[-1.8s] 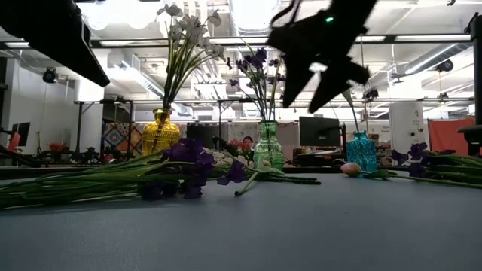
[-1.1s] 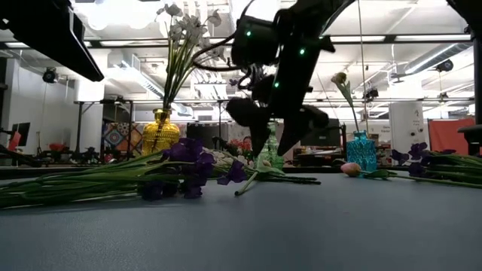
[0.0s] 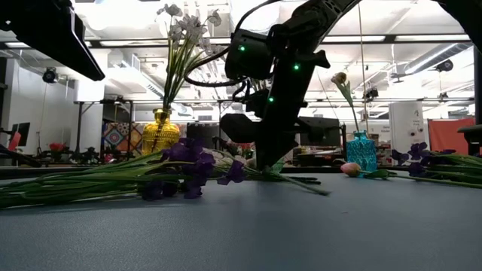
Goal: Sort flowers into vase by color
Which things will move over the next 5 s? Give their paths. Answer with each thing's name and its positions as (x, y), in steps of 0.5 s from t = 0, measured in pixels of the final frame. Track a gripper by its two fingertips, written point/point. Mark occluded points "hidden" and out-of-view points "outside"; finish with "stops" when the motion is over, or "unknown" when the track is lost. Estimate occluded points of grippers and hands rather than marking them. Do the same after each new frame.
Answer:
pink tulip: (283, 177) (285, 157) (316, 107) (322, 56) (341, 42) (357, 56) (360, 68) (359, 72) stops
robot's right gripper: (261, 170)/(264, 170) (263, 157)/(263, 157) (277, 95)/(277, 95) (293, 24)/(293, 24) (348, 18)/(348, 18) (357, 33)/(357, 33) (361, 44)/(361, 45) (356, 50)/(356, 50) stops

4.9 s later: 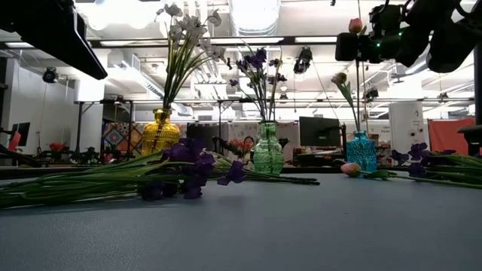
pink tulip: (358, 74) (355, 83) (353, 91) (352, 99) (352, 104) stops
purple flower bunch: (124, 178) (124, 178) (124, 178) (124, 178) (124, 178) (124, 178) (124, 178) (124, 178) (123, 178) (136, 94) hidden
robot's left gripper: (105, 76)/(102, 77) (105, 76)/(102, 77) (105, 76)/(102, 77) (105, 76)/(102, 77) (106, 76)/(103, 77) (108, 75)/(106, 73) (75, 64)/(66, 30) (31, 150)/(12, 137) outside outside outside
robot's right gripper: (356, 49)/(356, 49) (354, 54)/(354, 54) (354, 67)/(354, 67) (352, 79)/(352, 79) (348, 84)/(359, 83) (344, 74)/(366, 73) (345, 59)/(367, 62) (348, 13)/(353, 33) (348, 15)/(352, 37) (348, 15)/(351, 37) (355, 20)/(351, 42)

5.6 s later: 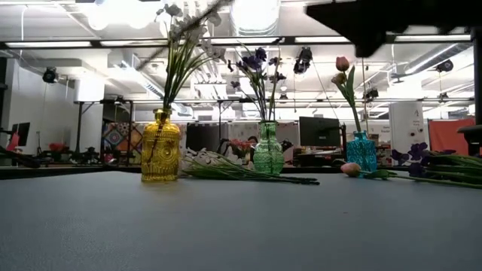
purple flower bunch: (207, 15) (218, 25) (218, 25) (238, 33) (258, 41) (277, 49) (273, 61) (272, 65) (272, 69) (272, 73) (271, 75)
robot's left gripper: outside (239, 9)/(239, 9) (237, 10)/(240, 9) (208, 13)/(211, 6) (185, 20)/(184, 18) stops
robot's right gripper: outside/(304, 8) outside outside outside (283, 26)/(283, 27) (274, 39)/(275, 39) (264, 55)/(265, 55) (266, 56)/(267, 57) (268, 63)/(269, 63) (268, 68)/(273, 69) (265, 67)/(277, 70)

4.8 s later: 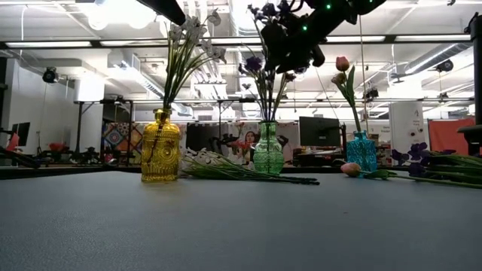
purple flower bunch: (272, 75) (271, 75) (272, 75) (273, 76) (273, 77) (269, 83) (263, 91) (266, 87) (271, 79) (272, 83) (272, 84)
sparse purple flower bunch: (267, 96) (267, 96) (267, 95) (269, 95) (272, 95) (271, 95) (267, 96) (271, 96) (277, 95) stops
robot's right gripper: (266, 69)/(276, 71) (264, 60)/(275, 63) (269, 58)/(271, 59) (271, 58)/(272, 58) (271, 60)/(272, 60) (265, 75)/(266, 76) (260, 95)/(261, 96) (263, 93)/(270, 93) (263, 71)/(275, 74) (263, 81)/(278, 83) (261, 83)/(277, 85)

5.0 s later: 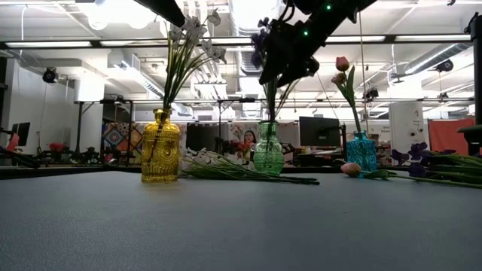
purple flower bunch: (272, 84) (272, 85) (272, 86) (272, 86) (273, 85) (268, 87) (262, 87) (258, 85) (261, 86) (257, 85) (256, 85)
sparse purple flower bunch: (279, 96) (280, 96) (280, 96) (279, 95) (279, 94) (275, 95) (269, 95) (264, 95) (268, 95) (262, 95) (258, 95)
robot's right gripper: (261, 83)/(277, 85) (262, 88)/(276, 92) (257, 73)/(274, 84) (252, 64)/(270, 81) (252, 55)/(266, 69) (260, 83)/(268, 90) (268, 89)/(268, 86) (264, 86)/(268, 88) (264, 85)/(264, 86) (266, 86)/(264, 83) (265, 84)/(267, 82)

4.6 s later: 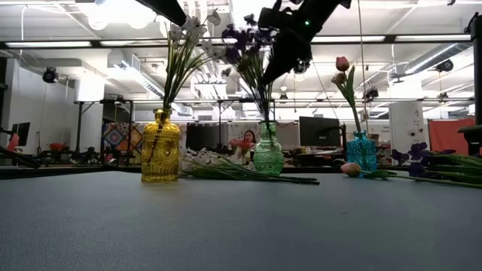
purple flower bunch: (255, 84) (256, 86) (258, 87) (262, 88) (264, 88) (268, 89) (267, 89) (268, 89) (270, 89) (271, 90) (262, 90)
sparse purple flower bunch: (260, 95) (258, 95) (258, 95) (262, 95) (265, 95) (272, 95) (271, 95) (273, 95) (274, 95) (276, 95) (269, 95)
robot's left gripper: (184, 23)/(183, 21) (186, 21)/(187, 19) (186, 21)/(187, 19) (185, 23)/(186, 22) (185, 27)/(187, 29) outside outside outside outside (243, 4)/(267, 2) outside
robot's right gripper: (263, 84)/(263, 81) (264, 81)/(266, 79) (267, 77)/(269, 77) (265, 70)/(270, 72) (260, 67)/(271, 73) (254, 66)/(265, 72) (255, 67)/(266, 73) (258, 67)/(273, 76) (255, 50)/(273, 64) (254, 40)/(270, 54) (257, 63)/(260, 66)

